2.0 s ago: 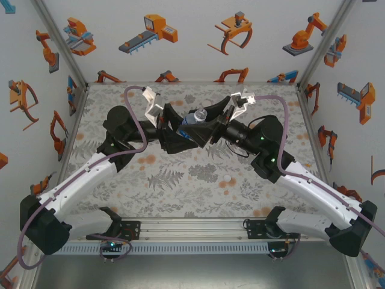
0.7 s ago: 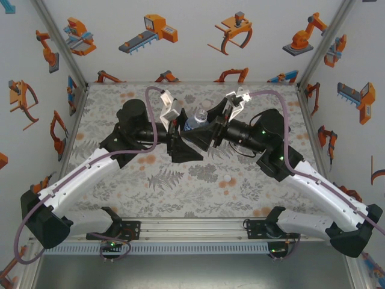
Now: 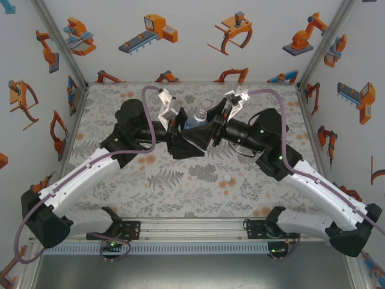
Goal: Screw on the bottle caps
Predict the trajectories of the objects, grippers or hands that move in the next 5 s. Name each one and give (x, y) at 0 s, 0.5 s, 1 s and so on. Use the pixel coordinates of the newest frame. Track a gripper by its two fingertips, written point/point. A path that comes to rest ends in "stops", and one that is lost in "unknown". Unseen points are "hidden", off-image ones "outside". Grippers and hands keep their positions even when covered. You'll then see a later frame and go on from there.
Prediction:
blue-labelled plastic bottle: (192, 125) (189, 125) (174, 122) (171, 126) stops
robot's left gripper: (205, 131)/(203, 144) (198, 128)/(198, 139) (179, 125)/(181, 135) (176, 129)/(178, 139) (172, 128)/(176, 138) stops
robot's right gripper: (187, 119)/(193, 108) (197, 118)/(208, 105) (209, 126)/(225, 119) (219, 151)/(232, 150) (222, 165)/(233, 166) (222, 167)/(231, 168) (221, 166)/(228, 166) (204, 163)/(210, 162) stops

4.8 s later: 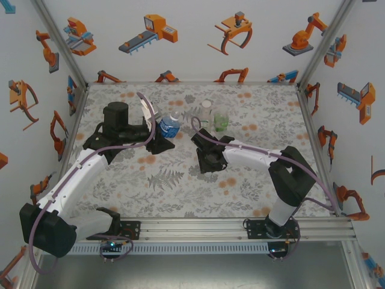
blue-labelled plastic bottle: (169, 126) (169, 126) (169, 126) (169, 126) (170, 126) (170, 127) (170, 127) (170, 128) (171, 128) (171, 128) (173, 140)
robot's left gripper: (172, 128)/(176, 137) (172, 128)/(176, 137) (172, 128)/(176, 137) (172, 128)/(176, 137) (172, 128)/(176, 137) (172, 128)/(176, 138) (172, 129)/(176, 138) (172, 130)/(177, 138) (172, 130)/(177, 138) (173, 130)/(177, 139) (181, 141)/(183, 152)
robot's right gripper: (202, 162)/(209, 161) (202, 164)/(209, 163) (200, 164)/(208, 163) (200, 164)/(204, 163) (207, 161)/(213, 163) (207, 159)/(216, 161) (202, 161)/(211, 161) (204, 163)/(211, 162) (203, 163)/(211, 162) (204, 163)/(210, 162) (204, 147)/(211, 145)

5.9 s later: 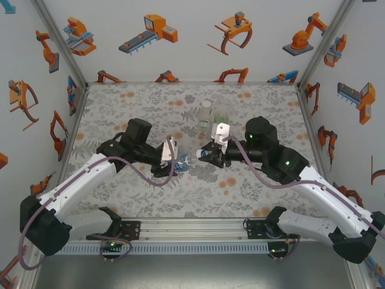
white and blue bottle cap: (201, 154) (195, 159) (194, 160) (193, 161) (193, 163) (193, 167) (192, 169) (191, 164) (189, 160) (189, 158) (191, 158)
robot's left gripper: (184, 159)/(182, 172) (184, 159)/(182, 172) (184, 160)/(182, 173) (184, 161)/(182, 174) (184, 164)/(181, 176) (185, 167)/(181, 180) (184, 168)/(181, 181) (183, 164)/(180, 177) (180, 160)/(179, 172) (179, 158)/(180, 170) (183, 156)/(183, 169)
robot's right gripper: (196, 153)/(198, 144) (191, 160)/(192, 151) (188, 161)/(189, 151) (188, 163)/(187, 154) (188, 168)/(186, 159) (190, 175)/(187, 166) (189, 174)/(187, 164) (189, 159)/(192, 152) (194, 146)/(199, 148) (196, 144)/(200, 148) (197, 140)/(206, 144)

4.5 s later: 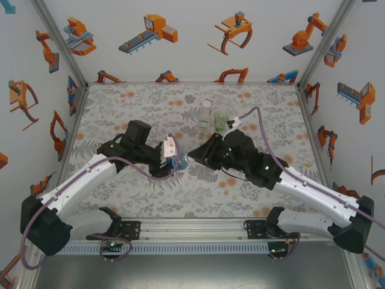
robot's right gripper: (196, 144)/(200, 148) (197, 140)/(206, 145) (199, 134)/(209, 136) (194, 160)/(197, 145) (188, 168)/(187, 156) (187, 161)/(188, 153) (194, 148)/(198, 150) (196, 141)/(206, 146) (194, 148)/(202, 136) (191, 163)/(191, 149) (189, 161)/(189, 152)

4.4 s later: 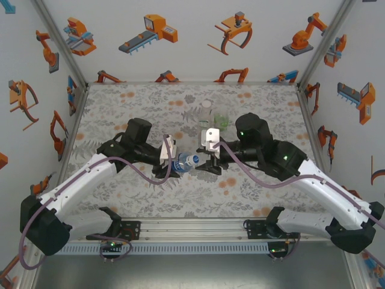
robot's right gripper: (191, 163)/(192, 148) (189, 161)/(189, 152) (188, 149)/(193, 145) (194, 143)/(199, 146) (193, 134)/(204, 130) (190, 162)/(191, 146) (188, 165)/(188, 154) (187, 153)/(190, 147) (193, 145)/(198, 147) (193, 135)/(203, 133) (189, 158)/(191, 143)

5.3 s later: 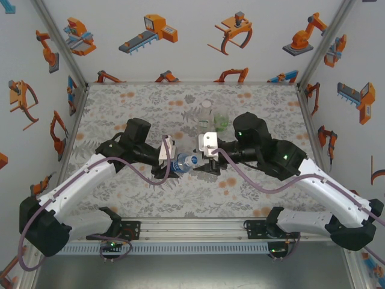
robot's right gripper: (189, 166)/(189, 150) (186, 164)/(185, 154) (185, 155)/(188, 147) (194, 143)/(199, 145) (198, 133)/(208, 131) (191, 161)/(195, 144) (188, 169)/(187, 156) (187, 166)/(187, 156) (192, 148)/(198, 146) (199, 141)/(203, 145) (204, 139)/(213, 132)

